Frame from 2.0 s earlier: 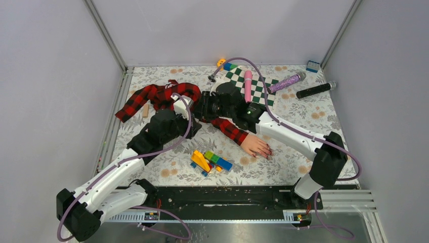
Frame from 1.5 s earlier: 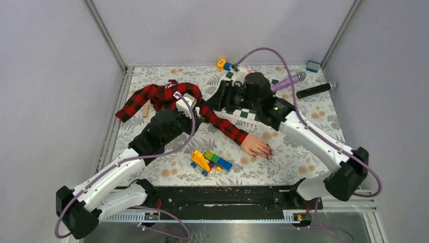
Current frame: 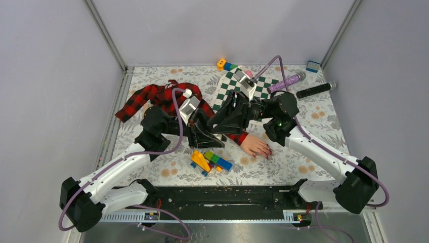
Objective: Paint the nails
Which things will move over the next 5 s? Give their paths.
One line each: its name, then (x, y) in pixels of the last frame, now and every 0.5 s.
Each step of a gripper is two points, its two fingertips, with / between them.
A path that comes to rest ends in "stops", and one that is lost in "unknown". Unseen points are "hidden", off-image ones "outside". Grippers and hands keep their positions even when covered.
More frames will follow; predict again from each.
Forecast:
small nail polish bottle with white cap: (219, 136) (215, 132) (212, 129) (202, 123) hidden (195, 111) (201, 118) (209, 126) (216, 133) stops
robot's left gripper: (226, 140)/(225, 144) (227, 140)/(225, 144) (220, 131)/(220, 135) (204, 124)/(207, 126) (194, 122)/(197, 123) (196, 115)/(199, 117) (214, 122)/(216, 125) (225, 137)/(225, 141) (225, 140)/(224, 144) stops
robot's right gripper: (211, 130)/(207, 123) (208, 130)/(207, 128) (202, 123)/(202, 121) (191, 117)/(192, 116) (185, 115)/(187, 114) (187, 109)/(196, 108) (215, 100)/(224, 94) (220, 121)/(214, 108) (216, 133)/(209, 122) (213, 132)/(208, 125) (211, 132)/(208, 128)

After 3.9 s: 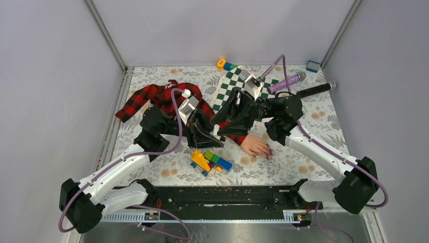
robot's left gripper: (225, 140)/(224, 144) (225, 141)/(223, 144) (223, 141)/(222, 144) (221, 138)/(220, 141) (207, 125)/(209, 128) (189, 123)/(193, 125) (187, 122)/(191, 123) (190, 112)/(194, 113) (210, 117)/(212, 119) (225, 131)/(224, 134) (225, 132)/(224, 136)
robot's right gripper: (217, 132)/(210, 121) (214, 133)/(208, 124) (211, 132)/(208, 127) (208, 129)/(207, 127) (196, 119)/(197, 117) (184, 117)/(187, 117) (184, 114)/(186, 115) (191, 107)/(200, 105) (220, 99)/(228, 93) (218, 116)/(214, 104) (214, 122)/(209, 114)

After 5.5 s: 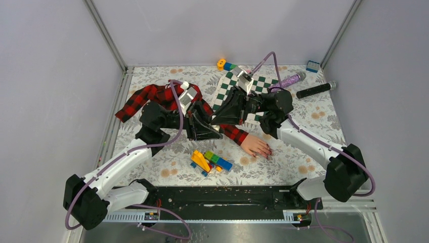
small nail polish bottle with white cap: (215, 128) (212, 124) hidden hidden (196, 110) (204, 111) (212, 118) (215, 121) (212, 121) (210, 121) (203, 119)
robot's left gripper: (224, 131)/(223, 134) (215, 122)/(216, 124) (197, 125)/(200, 126) (188, 124)/(192, 125) (196, 115)/(200, 117) (208, 116)/(210, 118) (224, 127)/(224, 130) (224, 129)/(223, 132) (222, 128)/(221, 131) (220, 126)/(219, 129) (209, 121)/(211, 123)
robot's right gripper: (209, 121)/(209, 120) (201, 115)/(201, 113) (190, 118)/(192, 118) (186, 117)/(188, 117) (196, 101)/(208, 105) (223, 95)/(232, 94) (223, 108)/(219, 99) (217, 118)/(211, 110) (212, 119)/(209, 115) (208, 118)/(206, 115) (199, 115)/(200, 114)

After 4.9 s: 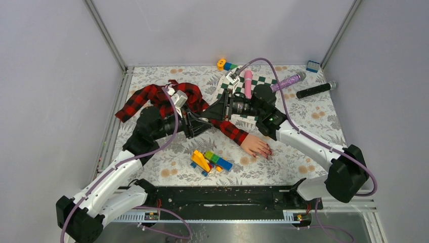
small nail polish bottle with white cap: (203, 119) hidden hidden hidden (217, 121) (216, 124) (215, 128) (212, 121) (213, 121) hidden hidden
robot's left gripper: (211, 121)/(212, 123) (199, 122)/(202, 123) (196, 121)/(199, 123) (214, 120)/(216, 122) (225, 128)/(224, 131) (224, 133)/(223, 136) (225, 133)/(224, 136) (220, 123)/(221, 125) (206, 114)/(219, 125) (199, 106)/(213, 118) (175, 101)/(194, 106)
robot's right gripper: (200, 115)/(201, 114) (191, 116)/(194, 116) (190, 114)/(193, 115) (219, 93)/(230, 92) (225, 125)/(228, 108) (219, 126)/(216, 112) (211, 122)/(211, 121) (210, 115)/(210, 113) (213, 115)/(214, 115) (229, 108)/(231, 107) (263, 116)/(265, 116)

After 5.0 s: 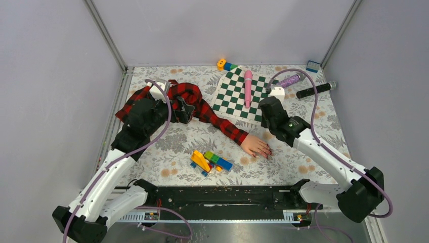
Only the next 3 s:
robot's left gripper: (174, 102)/(193, 106) (151, 101)/(173, 102) (152, 102)/(173, 103) (153, 103)/(174, 104) (153, 103)/(174, 104) (146, 103)/(165, 100) (134, 101)/(155, 98)
robot's right gripper: (266, 117)/(269, 117) (279, 131)/(281, 132) (278, 132)/(281, 132) (277, 132)/(282, 133) (269, 129)/(288, 134) (268, 114)/(287, 118) (292, 103)/(312, 110)

